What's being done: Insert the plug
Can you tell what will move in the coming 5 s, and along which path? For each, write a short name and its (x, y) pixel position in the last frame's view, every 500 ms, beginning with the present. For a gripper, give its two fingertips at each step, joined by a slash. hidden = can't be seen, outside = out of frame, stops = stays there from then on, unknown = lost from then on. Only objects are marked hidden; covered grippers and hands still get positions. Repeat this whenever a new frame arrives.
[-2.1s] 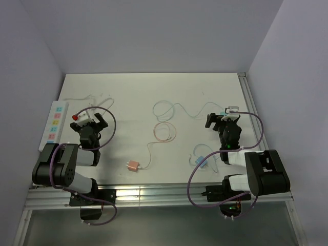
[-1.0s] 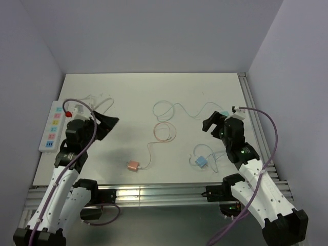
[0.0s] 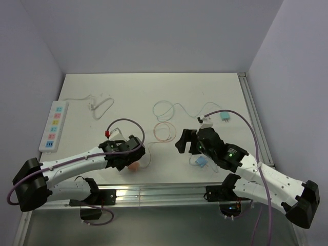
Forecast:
orange charger plug: (133, 166) (133, 166) (133, 166) (133, 166) (134, 166) (137, 165) (139, 164) (144, 162) (150, 160) (153, 159) (156, 159)
robot's left gripper: (126, 163)/(140, 152) (126, 159)/(141, 151) (129, 160)/(144, 155) (129, 164)/(143, 160) (133, 164)/(142, 162) (134, 164)/(142, 162) (137, 162)/(144, 160) (143, 160)/(150, 158) (148, 158)/(155, 155) (151, 155)/(158, 152) (156, 156)/(162, 154)
robot's right gripper: (176, 144)/(192, 144) (172, 148)/(188, 146) (169, 147)/(186, 145) (170, 147)/(186, 145) (169, 147)/(185, 145) (163, 151)/(178, 149) (152, 160)/(165, 156) (153, 164)/(163, 160) (154, 164)/(164, 161) (151, 163)/(163, 159) (158, 170)/(166, 159)

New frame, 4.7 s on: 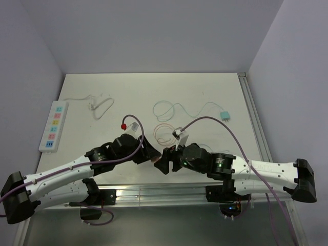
orange charger plug: (154, 158) (157, 160) (159, 161) (159, 161) (159, 161) (151, 140) (136, 105) (129, 88) (128, 88) (128, 91) (128, 93)
robot's left gripper: (154, 156)/(160, 154) (155, 158)/(162, 155) (156, 159)/(162, 156) (156, 160)/(163, 156) (146, 157)/(159, 150) (107, 134)/(122, 123) (76, 129)/(90, 116) (64, 124)/(74, 114) (56, 123)/(56, 123) (52, 125)/(52, 125) (57, 126)/(57, 126)
robot's right gripper: (154, 164)/(166, 157) (158, 168)/(165, 156) (156, 165)/(162, 154) (156, 165)/(160, 157) (156, 165)/(160, 157) (157, 146)/(164, 140) (130, 103)/(136, 98) (120, 89)/(125, 84) (126, 88)/(131, 84) (125, 94)/(129, 90) (126, 95)/(131, 91)

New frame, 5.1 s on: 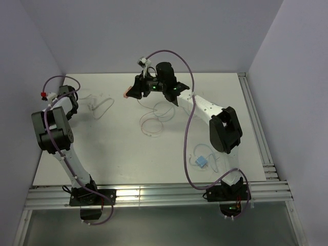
orange charger plug: (129, 93) (129, 94) (130, 95) (131, 97) (132, 97) (132, 97) (130, 97) (116, 108) (112, 118) (108, 129) (109, 138)
white power strip: hidden (74, 124) (73, 124) (72, 125) (73, 124) (90, 131) (94, 132) stops
robot's left gripper: (60, 125)/(60, 125) (73, 124)/(76, 121) (68, 130)/(80, 120) (67, 133)/(77, 126) (81, 124)/(81, 124) (100, 129)/(100, 129) (81, 128)/(83, 125) (77, 138)/(77, 138) (75, 134)/(75, 134) (75, 125)/(75, 125) (83, 120)/(83, 120)
robot's right gripper: (126, 95)/(131, 90) (127, 96)/(131, 92) (128, 97)/(132, 93) (128, 98)/(132, 94) (129, 100)/(133, 95) (130, 100)/(134, 95) (128, 100)/(132, 95) (113, 105)/(118, 103) (111, 120)/(116, 121) (106, 128)/(111, 128) (105, 141)/(110, 140)

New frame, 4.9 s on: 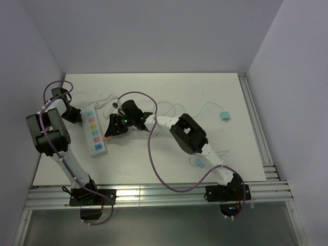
orange charger plug: (109, 137) (107, 148) hidden hidden hidden hidden hidden hidden hidden hidden hidden
white power strip: (94, 131) (102, 133) (110, 135) (114, 136) stops
robot's left gripper: (81, 121)/(81, 121) (96, 119)/(96, 119) (107, 123)/(107, 123) (104, 121)/(107, 118) (100, 124)/(104, 119) (101, 126)/(104, 122) stops
robot's right gripper: (105, 137)/(111, 136) (104, 151)/(108, 148) (115, 124)/(120, 119) (117, 110)/(120, 103) (118, 119)/(121, 111) (117, 116)/(119, 109) (118, 118)/(120, 110) (119, 117)/(121, 109) (115, 111)/(118, 104) (117, 115)/(119, 108) (118, 115)/(120, 108)

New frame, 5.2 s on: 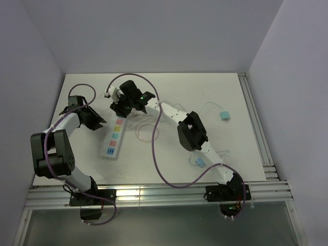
white power strip: (115, 135) (115, 135) (115, 135) (115, 138) (116, 143) stops
robot's left gripper: (103, 125)/(106, 122) (103, 125)/(106, 122) (103, 125)/(106, 121) (103, 121)/(106, 117) (113, 122)/(116, 119) (111, 123)/(114, 120) (111, 124)/(114, 120) (111, 124)/(113, 121) (111, 124)/(114, 121) (114, 123)/(116, 120) (115, 123)/(117, 120)
robot's right gripper: (118, 115)/(121, 108) (118, 116)/(121, 109) (118, 116)/(121, 109) (121, 119)/(124, 113) (125, 123)/(129, 117) (121, 119)/(125, 112) (123, 123)/(127, 116) (123, 124)/(127, 118) stops

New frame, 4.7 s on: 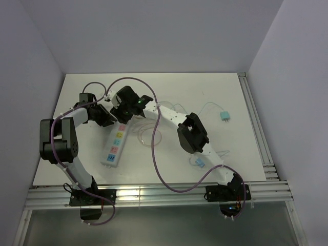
teal charger plug: (225, 116) (225, 116) (225, 116) (225, 116) (225, 116) hidden (225, 116) (225, 116) (225, 116) (225, 116) (221, 110)
robot's left gripper: (114, 123)/(117, 120) (115, 123)/(118, 120) (111, 124)/(116, 116) (107, 121)/(113, 114) (96, 107)/(103, 99) (140, 102)/(148, 100) (175, 123)/(183, 124) (171, 128)/(179, 129) (168, 124)/(176, 126) (166, 123)/(175, 125) (158, 117)/(166, 117)
robot's right gripper: (120, 123)/(124, 116) (122, 125)/(126, 119) (122, 125)/(127, 119) (120, 127)/(131, 116) (129, 108)/(145, 100) (183, 116)/(200, 121) (219, 121)/(231, 132) (224, 105)/(234, 117) (222, 109)/(231, 120) (223, 113)/(229, 120) (219, 108)/(227, 114)

